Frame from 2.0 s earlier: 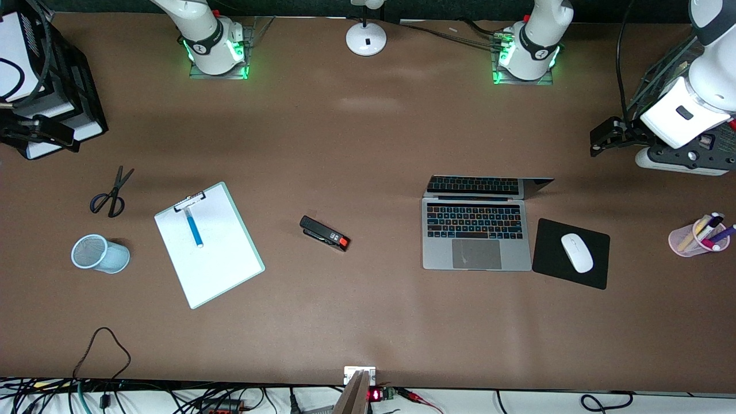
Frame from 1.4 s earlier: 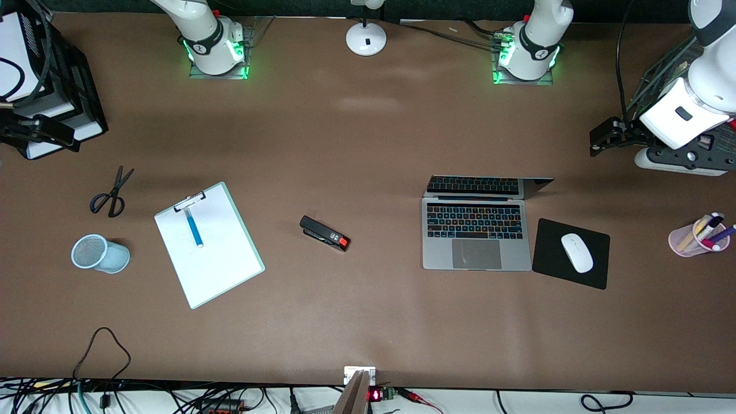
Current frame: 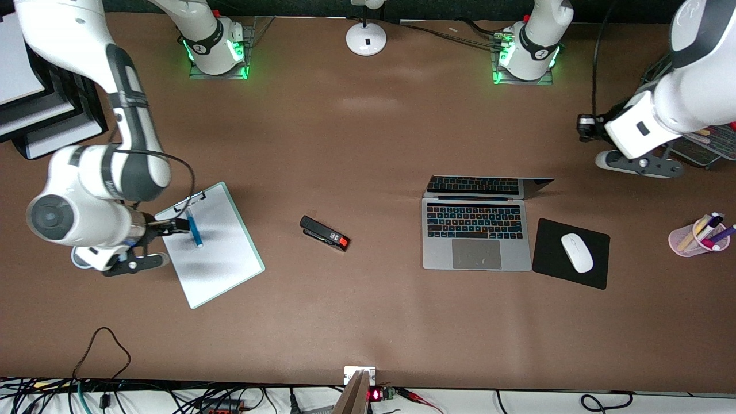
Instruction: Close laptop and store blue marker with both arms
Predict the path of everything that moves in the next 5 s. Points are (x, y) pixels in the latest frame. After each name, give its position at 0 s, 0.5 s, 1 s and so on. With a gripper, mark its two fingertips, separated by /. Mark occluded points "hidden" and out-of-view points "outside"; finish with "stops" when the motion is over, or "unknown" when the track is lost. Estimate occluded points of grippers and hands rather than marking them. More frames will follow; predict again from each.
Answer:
robot's left gripper: (584, 138)/(584, 138) (524, 131)/(524, 131) (496, 159)/(496, 159) (488, 188)/(488, 188) (491, 210)/(491, 210) (485, 235)/(485, 236) (484, 252)/(484, 252) (477, 259)/(477, 259) (476, 263)/(477, 263) (482, 264)/(482, 265) (513, 236)/(513, 236)
robot's right gripper: (149, 236)/(184, 230) (171, 240)/(203, 233) (176, 243)/(207, 234) (181, 243)/(206, 235) (183, 244)/(206, 236) (187, 244)/(202, 238) (188, 245)/(201, 240) (189, 244)/(201, 240) (191, 244)/(201, 240) (193, 243)/(199, 241) (189, 251)/(195, 248)

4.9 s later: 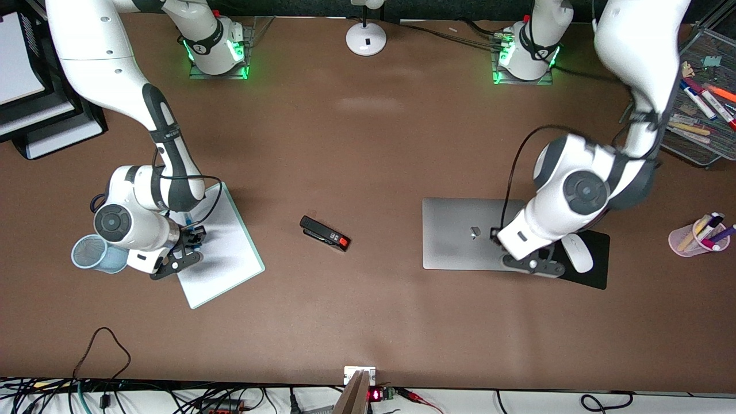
blue marker: (191, 228) (176, 232) (138, 239) (98, 228) (90, 235) (89, 244) (89, 248) (89, 250) (91, 251) stops
robot's left gripper: (503, 247)/(503, 248) (533, 196)/(535, 196) (536, 165)/(564, 170) (586, 143)/(632, 149) stops
robot's right gripper: (192, 246)/(198, 244) (183, 256)/(188, 251) (147, 243)/(151, 237) (107, 235)/(110, 228) (92, 237)/(95, 230) (92, 247)/(94, 240) (89, 252)/(92, 246) (89, 254)/(92, 247) (93, 252)/(95, 246) (93, 256)/(96, 249) (98, 256)/(100, 250)

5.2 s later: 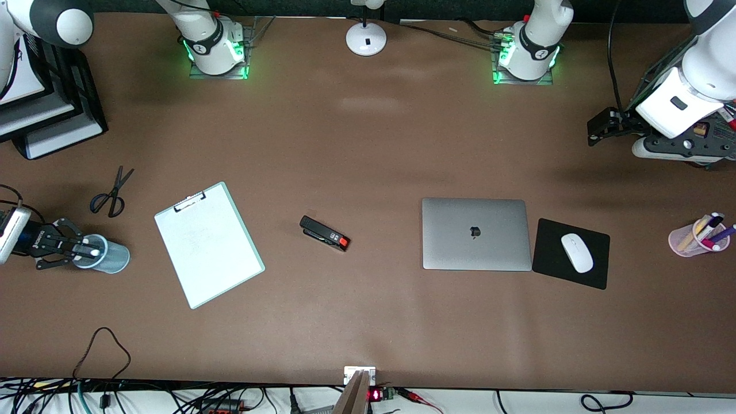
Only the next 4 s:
robot's right gripper: (97, 257)/(101, 249) (75, 264)/(89, 234) (47, 244)/(61, 208) (52, 232)/(69, 194) (91, 224)/(116, 193) (108, 198)/(147, 187) (87, 191)/(130, 190) (76, 198)/(119, 198) (79, 187)/(125, 186)

